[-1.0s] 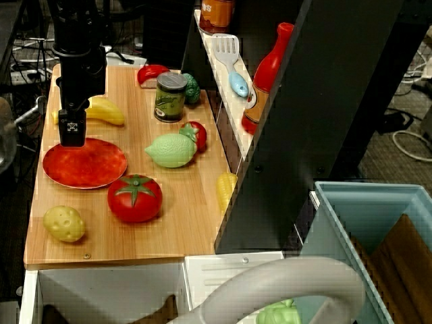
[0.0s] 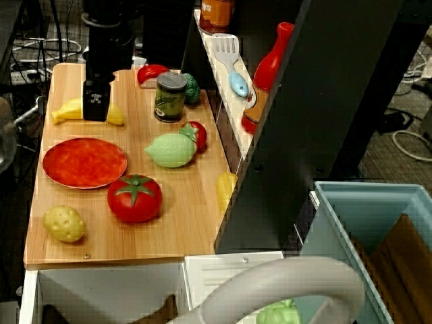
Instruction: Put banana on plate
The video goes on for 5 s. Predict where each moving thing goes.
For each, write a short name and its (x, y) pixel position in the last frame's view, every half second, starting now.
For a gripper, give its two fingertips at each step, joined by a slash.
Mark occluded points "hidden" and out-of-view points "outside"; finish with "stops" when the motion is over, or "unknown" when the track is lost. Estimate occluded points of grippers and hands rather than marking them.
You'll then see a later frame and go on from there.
yellow toy banana: (89, 111) (89, 111) (89, 111) (89, 111) (89, 110) (89, 110) (89, 109) (90, 111) (95, 106) (88, 103) (70, 122)
black robot gripper: (95, 120)/(99, 94) (100, 111)/(104, 86) (99, 105)/(103, 82) (99, 99)/(102, 77) (103, 106)/(106, 84) (106, 115)/(109, 93) (107, 122)/(110, 101) (105, 123)/(108, 105) (111, 119)/(115, 101) (107, 117)/(110, 99) (89, 136)/(93, 117)

